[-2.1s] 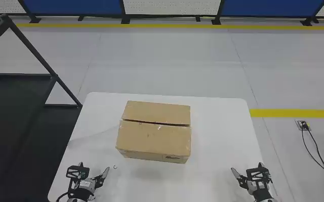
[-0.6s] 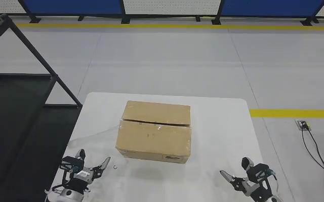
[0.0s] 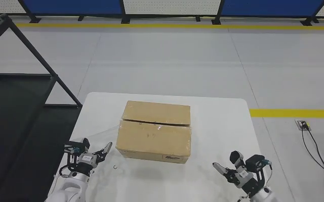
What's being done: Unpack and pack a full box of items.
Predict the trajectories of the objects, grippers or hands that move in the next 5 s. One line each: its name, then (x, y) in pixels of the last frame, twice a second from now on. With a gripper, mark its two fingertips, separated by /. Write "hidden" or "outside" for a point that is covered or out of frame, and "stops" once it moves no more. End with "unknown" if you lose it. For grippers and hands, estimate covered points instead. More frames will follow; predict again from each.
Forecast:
brown cardboard box: (154, 132) (154, 132) (156, 132) (158, 132) (158, 132) (158, 132) (158, 133) (158, 136) stops
robot's left gripper: (84, 139)/(113, 143) (87, 137)/(116, 142) (92, 137)/(121, 143) (94, 138)/(123, 144) (73, 142)/(103, 143) (70, 146)/(100, 147) (73, 141)/(104, 144) (84, 138)/(114, 148) (104, 146)/(129, 165) stops
robot's right gripper: (212, 165)/(233, 152) (208, 166)/(225, 152) (208, 168)/(220, 151) (209, 167)/(217, 151) (198, 145)/(205, 135) (188, 135)/(195, 127) (197, 156)/(196, 137) (199, 186)/(197, 157) (192, 183)/(192, 158) (197, 166)/(194, 153) (197, 131)/(186, 140)

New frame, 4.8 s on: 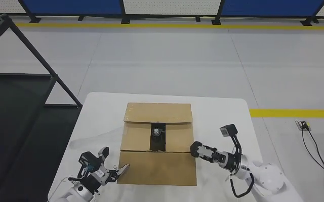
robot's left gripper: (105, 146)/(130, 165) (101, 145)/(128, 163) (103, 145)/(129, 164) (104, 146)/(130, 165) (106, 147)/(132, 167) (108, 148)/(133, 168) (107, 149)/(133, 169) (103, 151)/(130, 171) (105, 152)/(130, 172) (106, 153)/(131, 172) (82, 147)/(111, 161)
robot's right gripper: (198, 150)/(191, 147) (198, 129)/(186, 139) (186, 116)/(182, 131) (185, 105)/(182, 121) (183, 85)/(180, 102) (181, 81)/(179, 98) (179, 71)/(176, 90) (174, 71)/(178, 91) (172, 75)/(180, 95) (177, 74)/(184, 94) (168, 76)/(170, 95)

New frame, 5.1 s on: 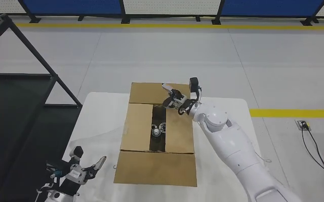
robot's left gripper: (77, 146)/(107, 158) (73, 146)/(103, 156) (72, 145)/(102, 154) (71, 146)/(102, 155) (61, 148)/(93, 155) (44, 154)/(78, 159) (43, 155)/(77, 161) (43, 152)/(77, 157) (50, 146)/(82, 150) (62, 140)/(93, 140) (65, 142)/(96, 142)
robot's right gripper: (163, 83)/(166, 101) (158, 99)/(164, 116) (146, 108)/(159, 122) (140, 104)/(151, 120) (126, 97)/(137, 113) (106, 97)/(122, 112) (100, 101)/(119, 114) (100, 101)/(118, 115) (97, 106)/(116, 120) (96, 106)/(115, 120) (94, 105)/(111, 116)

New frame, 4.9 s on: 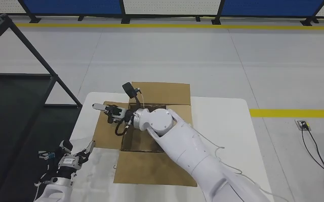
robot's left gripper: (65, 141)/(95, 141) (64, 145)/(94, 144) (67, 146)/(97, 145) (67, 146)/(96, 145) (67, 146)/(97, 146) (60, 144)/(92, 145) (60, 142)/(96, 149) (67, 139)/(103, 150) (99, 129)/(129, 146) (104, 125)/(128, 133) (108, 123)/(133, 133)
robot's right gripper: (94, 105)/(111, 116) (98, 103)/(113, 114) (102, 105)/(115, 115) (105, 108)/(117, 118) (105, 112)/(118, 121) (109, 111)/(122, 120) (121, 112)/(131, 119) (126, 114)/(135, 120) (139, 118)/(144, 116) (161, 129)/(160, 120) (158, 133)/(158, 122)

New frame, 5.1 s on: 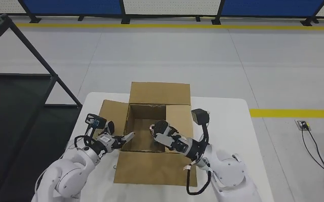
robot's left gripper: (111, 123)/(135, 134) (128, 122)/(147, 134) (132, 119)/(152, 128) (109, 120)/(129, 124) (100, 119)/(120, 123) (115, 116)/(136, 128) (140, 113)/(158, 122) (144, 114)/(163, 121) (154, 118)/(166, 120) (164, 124)/(177, 124) (170, 124)/(182, 124)
robot's right gripper: (156, 137)/(157, 125) (159, 151)/(159, 133) (166, 152)/(164, 134) (164, 147)/(162, 131) (160, 146)/(158, 129) (169, 150)/(166, 131) (185, 156)/(180, 137) (184, 155)/(181, 139) (183, 162)/(180, 143) (190, 169)/(185, 146) (189, 170)/(185, 147)

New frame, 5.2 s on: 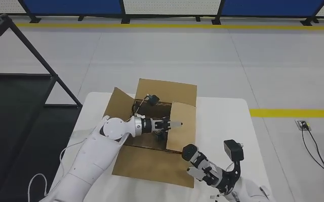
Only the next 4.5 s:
robot's left gripper: (171, 122)/(182, 123) (183, 118)/(196, 124) (197, 120)/(214, 129) (198, 116)/(215, 124) (177, 107)/(190, 118) (138, 106)/(146, 121) (134, 105)/(142, 117) (115, 110)/(121, 117) (114, 110)/(117, 118) (99, 108)/(98, 117)
robot's right gripper: (189, 172)/(184, 147) (186, 180)/(184, 151) (181, 175)/(185, 149) (189, 161)/(198, 143) (200, 147)/(210, 137) (205, 141)/(216, 140) (200, 140)/(216, 139) (188, 142)/(207, 142) (186, 143)/(204, 143) (180, 141)/(203, 131)

